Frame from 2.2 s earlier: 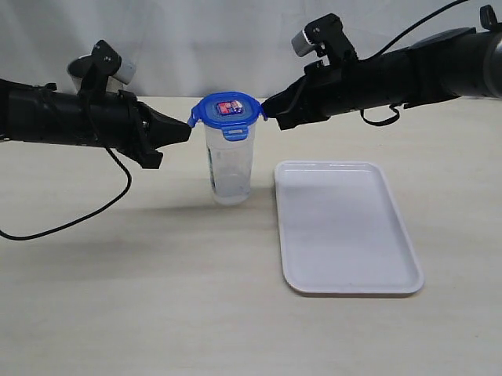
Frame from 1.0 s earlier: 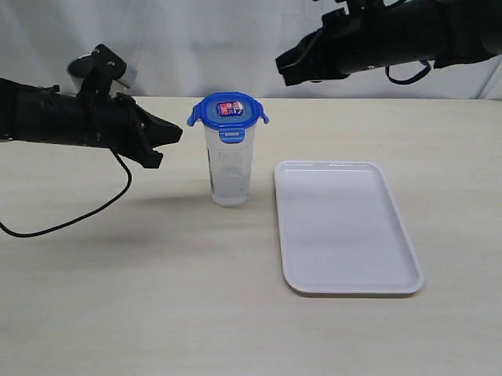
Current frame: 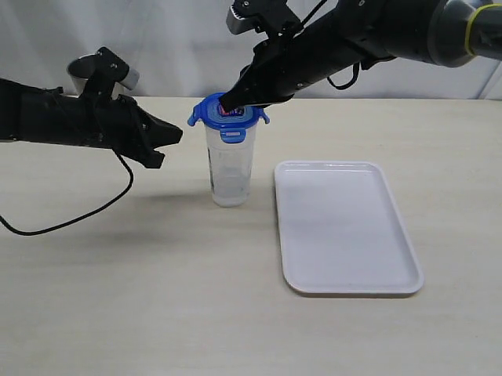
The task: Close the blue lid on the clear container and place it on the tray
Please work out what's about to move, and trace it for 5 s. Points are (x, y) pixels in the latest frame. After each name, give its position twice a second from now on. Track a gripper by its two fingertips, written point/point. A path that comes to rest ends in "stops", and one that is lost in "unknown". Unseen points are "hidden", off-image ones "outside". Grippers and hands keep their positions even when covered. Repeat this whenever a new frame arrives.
robot's left gripper: (179, 134)/(179, 134) (164, 120)/(164, 120) (181, 110)/(181, 110) (189, 119)/(189, 119) (192, 124)/(192, 124) (141, 120)/(141, 120) (67, 106)/(67, 106) outside (112, 101)/(112, 101) (139, 146)/(159, 172) (168, 149)/(195, 180)

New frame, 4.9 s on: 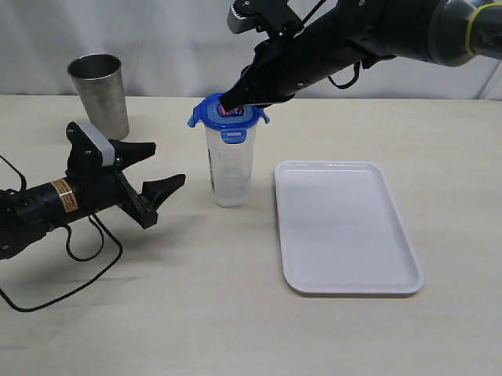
clear container with blue lid: (231, 154) (231, 154) (231, 154) (231, 154) (232, 155) (233, 155) (229, 153) (226, 153) (221, 153) (211, 157) (204, 164)
robot's left gripper: (157, 149)/(184, 179) (194, 151)/(218, 184) (219, 151)/(237, 181) (239, 151)/(254, 182) (248, 148)/(264, 179) (248, 149)/(263, 180) (241, 146)/(256, 176) (240, 146)/(255, 176) (240, 147)/(255, 176) (236, 152)/(245, 183) (219, 169)/(230, 202)
robot's right gripper: (235, 105)/(237, 104) (234, 106)/(237, 105) (234, 107)/(237, 105) (234, 108)/(236, 106) (235, 110)/(237, 109) (235, 111)/(237, 110) (222, 112)/(239, 104) (213, 112)/(239, 101) (206, 86)/(234, 76) (243, 61)/(277, 53) (233, 123)/(268, 117)

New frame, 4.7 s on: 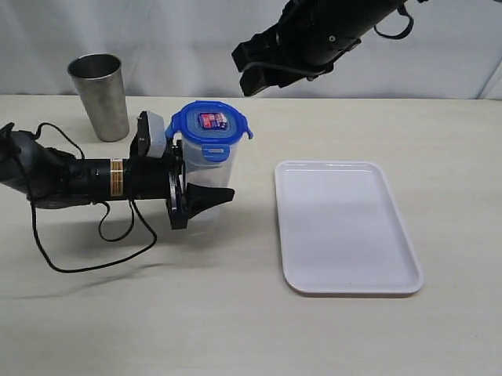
clear container with blue lid: (207, 163) (201, 165) (195, 168) (191, 167) (186, 166) (184, 166) (185, 166) (188, 167) (195, 169) stops
robot's left gripper: (226, 160)/(236, 193) (218, 168)/(230, 200) (215, 166)/(228, 197) (210, 167)/(224, 196) (207, 166)/(221, 196) (207, 166)/(220, 196) (207, 167)/(221, 196) (207, 167)/(220, 197) (214, 168)/(227, 200) (213, 169)/(227, 198) (212, 167)/(227, 196)
robot's right gripper: (242, 85)/(276, 78) (228, 129)/(261, 124) (201, 133)/(229, 134) (191, 142)/(215, 145) (185, 147)/(206, 154) (184, 149)/(204, 156) (183, 151)/(203, 158) (180, 149)/(209, 152) (187, 148)/(222, 145) (194, 133)/(231, 124) (194, 84)/(221, 65)

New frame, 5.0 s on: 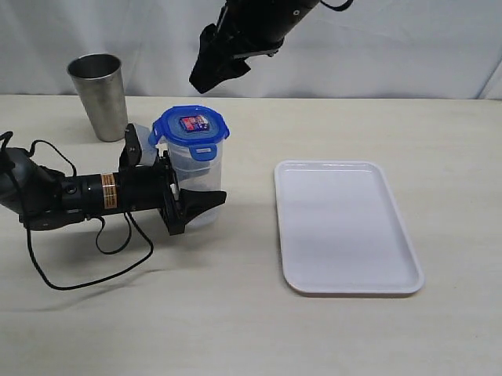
clear container with blue lid: (195, 167) (193, 167) (192, 167) (190, 166) (187, 164) (184, 161) (182, 159) (187, 161) (192, 161) (192, 161) (186, 160)
robot's left gripper: (212, 167)/(227, 196) (213, 167)/(227, 196) (212, 167)/(226, 195) (212, 167)/(226, 195) (208, 163)/(224, 189) (204, 159)/(221, 185) (202, 158)/(220, 182) (206, 159)/(223, 186) (211, 161)/(227, 189) (212, 161)/(228, 189) (207, 161)/(223, 189)
robot's right gripper: (194, 84)/(221, 65) (204, 153)/(206, 122) (203, 159)/(204, 131) (204, 163)/(203, 134) (200, 166)/(198, 138) (194, 166)/(191, 141) (188, 160)/(185, 137) (180, 168)/(186, 130) (159, 116)/(181, 98) (206, 125)/(227, 129) (189, 133)/(210, 141)

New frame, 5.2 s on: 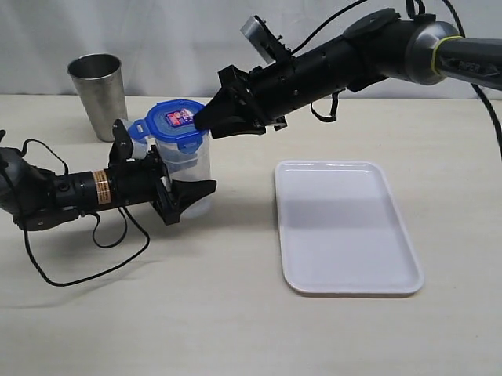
clear container with blue lid: (184, 159) (185, 157) (189, 162) (194, 174) (199, 182) (200, 188) (200, 183) (201, 162) (202, 164) (206, 163) (207, 163)
robot's left gripper: (204, 160)/(220, 186) (201, 154)/(217, 185) (209, 155)/(219, 195) (220, 160)/(224, 204) (222, 159)/(225, 203) (220, 163)/(222, 207) (218, 160)/(221, 210) (215, 147)/(229, 186) (216, 151)/(230, 186) (216, 154)/(230, 189) (214, 155)/(227, 190)
robot's right gripper: (186, 132)/(203, 141) (189, 134)/(206, 141) (202, 92)/(222, 92) (206, 155)/(206, 122) (207, 177)/(204, 143) (203, 182)/(202, 161) (208, 189)/(207, 172) (224, 113)/(228, 107) (203, 133)/(208, 129) (237, 135)/(243, 130) (241, 136)/(254, 128)

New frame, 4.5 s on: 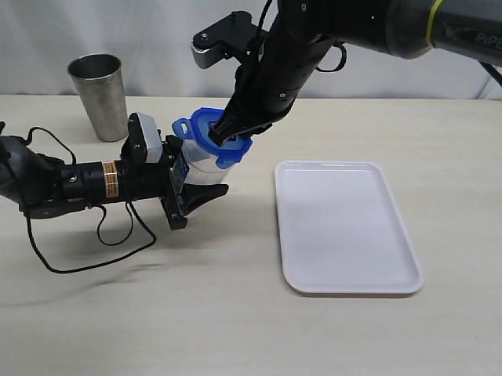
clear container with blue lid: (206, 163) (207, 163) (209, 164) (209, 164) (208, 161) (207, 158) (207, 160) (210, 161) (212, 157) (213, 152) (216, 111)
robot's left gripper: (216, 154)/(230, 189) (214, 155)/(227, 190) (216, 156)/(229, 191) (215, 156)/(228, 190) (213, 153)/(227, 187) (212, 151)/(227, 185) (212, 152)/(226, 185) (217, 152)/(230, 188) (220, 149)/(232, 185) (223, 146)/(237, 179) (228, 97)/(244, 135)
robot's right gripper: (237, 135)/(243, 130) (241, 136)/(254, 128) (170, 95)/(207, 74) (186, 135)/(210, 119) (188, 140)/(209, 125) (189, 144)/(205, 127) (183, 141)/(203, 120) (176, 85)/(198, 71) (229, 24)/(233, 21) (436, 37)/(441, 34) outside

